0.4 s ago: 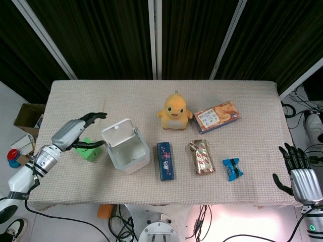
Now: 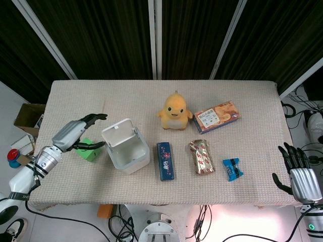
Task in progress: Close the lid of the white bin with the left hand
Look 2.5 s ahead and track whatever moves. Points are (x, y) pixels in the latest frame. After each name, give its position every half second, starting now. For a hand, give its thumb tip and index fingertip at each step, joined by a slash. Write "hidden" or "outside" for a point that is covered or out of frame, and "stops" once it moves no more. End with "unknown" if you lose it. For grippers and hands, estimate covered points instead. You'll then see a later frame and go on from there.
white bin lid: (119, 133) (119, 133) (124, 139) (127, 146) stops
left hand: (104, 144)/(106, 118) (109, 149)/(111, 122) (118, 167)/(121, 138) (125, 182)/(128, 153) (125, 186)/(129, 157) (125, 185)/(128, 157)

